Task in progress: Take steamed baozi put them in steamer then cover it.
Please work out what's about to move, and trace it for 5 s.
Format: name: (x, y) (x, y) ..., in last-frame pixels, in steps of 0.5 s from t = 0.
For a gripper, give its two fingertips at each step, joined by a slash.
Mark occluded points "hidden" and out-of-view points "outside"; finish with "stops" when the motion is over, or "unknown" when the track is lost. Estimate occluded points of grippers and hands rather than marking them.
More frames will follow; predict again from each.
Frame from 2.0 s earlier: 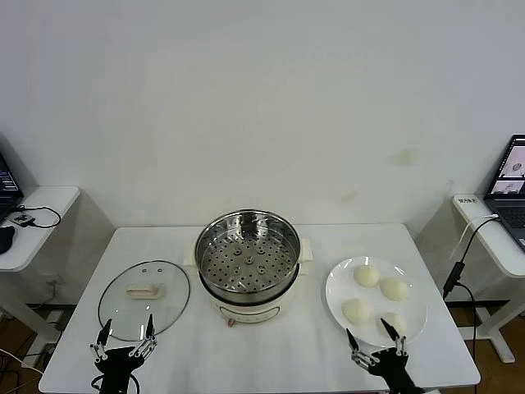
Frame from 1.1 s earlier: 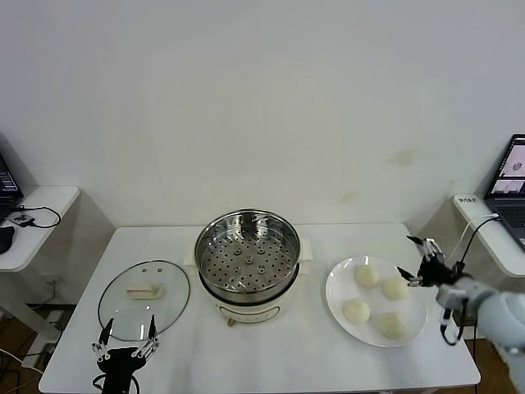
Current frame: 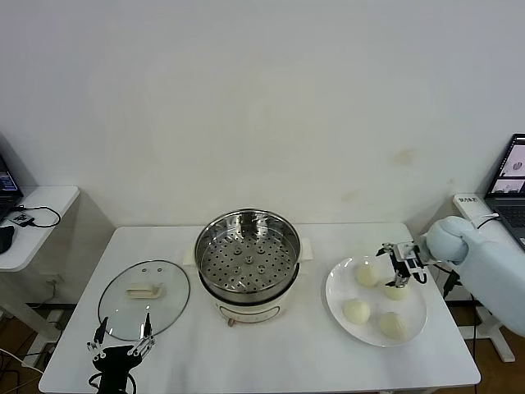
white baozi: (367, 276) (367, 276) (366, 275) (367, 273) (352, 240) (318, 200) (264, 210) (248, 229) stops
robot's left gripper: (107, 319)/(148, 315) (103, 319)/(145, 315) (102, 319)/(143, 314) (101, 318)/(143, 313) (104, 315)/(145, 311) (97, 312)/(139, 308) (89, 314)/(131, 309) (88, 313)/(130, 308) (86, 312)/(128, 306) (85, 309)/(128, 304) (90, 306)/(133, 302)
robot's right gripper: (375, 259)/(382, 286) (365, 261)/(373, 287) (364, 265)/(370, 287) (367, 262)/(372, 281) (355, 218)/(360, 238) (288, 185)/(297, 206) (245, 215)/(262, 229) (239, 228)/(257, 238) (238, 225)/(262, 236) (256, 204)/(279, 225) (338, 222)/(354, 251)

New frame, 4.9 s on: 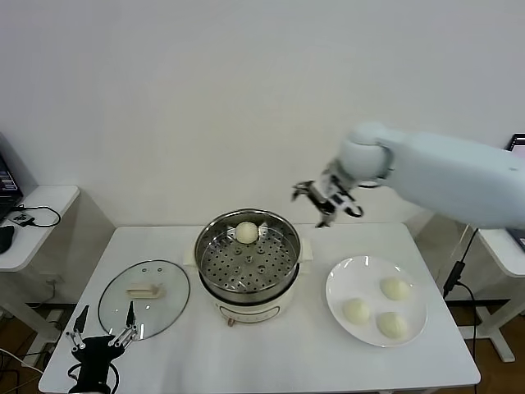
white baozi: (356, 311) (356, 311) (356, 311) (356, 311) (356, 311) (355, 301) (353, 254) (312, 213) (260, 233) (228, 250) (221, 251)
robot's left gripper: (89, 307)/(132, 303) (91, 305)/(134, 300) (91, 306)/(133, 302) (89, 307)/(132, 302) (89, 308)/(131, 303) (89, 307)/(131, 302) (92, 302)/(134, 298) (90, 298)/(132, 294) (82, 299)/(125, 293) stops
robot's right gripper: (324, 212)/(342, 241) (361, 260)/(375, 291) (364, 284)/(376, 315) (357, 294)/(369, 324) (352, 298)/(362, 325) (354, 295)/(361, 316) (353, 236)/(359, 258) (290, 203)/(296, 227) (245, 226)/(249, 249) (229, 239)/(233, 261) (223, 240)/(225, 262)

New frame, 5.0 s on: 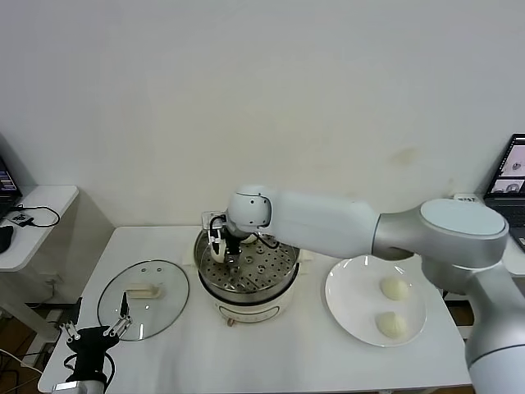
white baozi: (392, 325) (392, 325) (392, 325) (392, 325) (392, 325) (392, 325) (392, 325) (388, 312) (363, 252) (304, 234) (259, 254)
robot's left gripper: (81, 299)/(124, 294) (82, 299)/(125, 294) (85, 297)/(128, 293) (89, 299)/(132, 294) (93, 300)/(135, 297) (92, 301)/(135, 297) (91, 302)/(134, 298) (92, 300)/(135, 296) (89, 298)/(131, 294) (84, 299)/(127, 295) (79, 300)/(122, 294)
robot's right gripper: (223, 240)/(225, 262) (229, 232)/(232, 262) (282, 215)/(293, 245) (355, 241)/(369, 272) (390, 287)/(405, 320) (392, 306)/(405, 338) (390, 313)/(401, 340) (384, 299)/(392, 323) (356, 228)/(362, 251) (287, 214)/(297, 238) (249, 250)/(267, 268)

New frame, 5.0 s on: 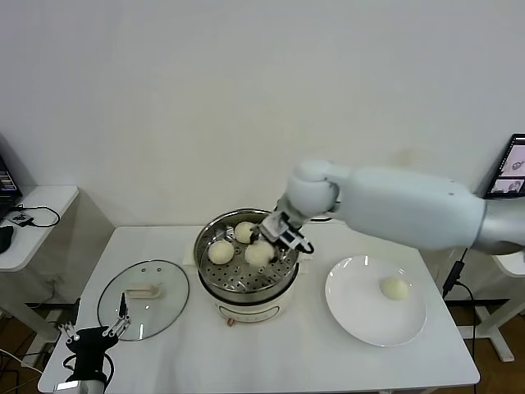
white baozi: (259, 254) (244, 270) stops
white baozi: (395, 288) (395, 288) (395, 288) (395, 288) (395, 288) (395, 288) (395, 288) (394, 288) (391, 275) (368, 236) (305, 217)
robot's right gripper: (249, 250)/(267, 268) (234, 264)/(255, 279) (238, 247)/(266, 266) (306, 212)/(324, 240) (378, 242)/(387, 273) (405, 269)/(411, 298) (402, 275)/(408, 304) (396, 278)/(401, 301) (397, 266)/(400, 287) (365, 215)/(367, 238) (297, 209)/(299, 235)

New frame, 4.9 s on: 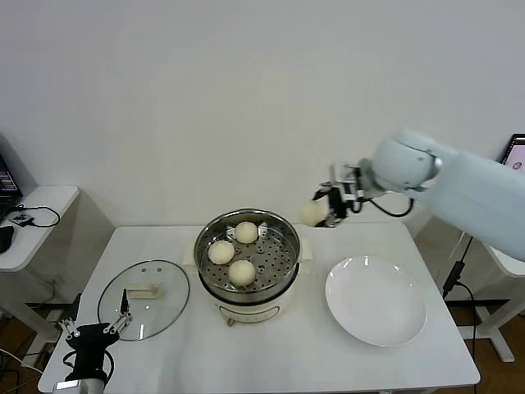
white baozi: (313, 213) (274, 236) (271, 249) (271, 252) stops
robot's left gripper: (80, 295)/(124, 291) (75, 296)/(119, 291) (74, 296)/(119, 291) (74, 297)/(118, 291) (69, 295)/(114, 289) (67, 292)/(111, 290) (86, 288)/(115, 304) (122, 293)/(132, 313) (130, 278)/(135, 298) (134, 268)/(138, 288) (136, 261)/(141, 281)
robot's right gripper: (307, 205)/(309, 230) (279, 228)/(280, 252) (275, 239)/(276, 262) (277, 227)/(277, 257) (286, 208)/(279, 239) (314, 187)/(289, 213) (388, 233)/(356, 244) (419, 256)/(384, 262) (428, 270)/(392, 275) (429, 278)/(393, 283) (427, 282)/(391, 287)

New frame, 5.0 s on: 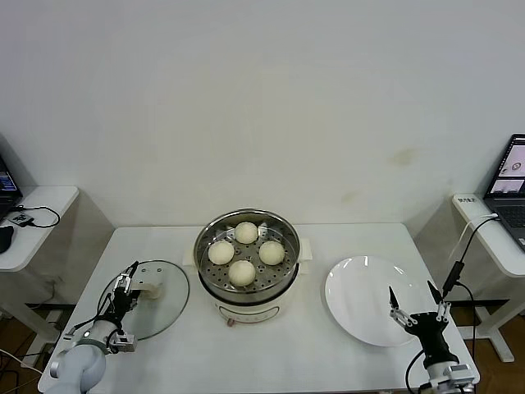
glass lid with cream handle: (144, 300) (144, 300) (135, 300) (116, 279) (112, 259) (170, 247) (217, 247) (242, 248) (244, 250) stops
robot's left gripper: (136, 261)/(141, 281) (136, 263)/(140, 278) (132, 270)/(133, 273) (111, 259)/(112, 261) (94, 221)/(96, 223) (163, 213)/(165, 215) (219, 211)/(219, 213) (239, 211)/(239, 214) (244, 215)/(244, 217) (244, 217)/(244, 221) (232, 215)/(236, 233)
robot's right gripper: (427, 282)/(391, 287) (424, 284)/(388, 289) (421, 285)/(386, 290) (414, 283)/(379, 289) (409, 285)/(375, 293) (404, 289)/(370, 296) (398, 296)/(364, 304) (395, 300)/(362, 308) (391, 302)/(358, 310) (389, 303)/(356, 312) (386, 304)/(354, 313)

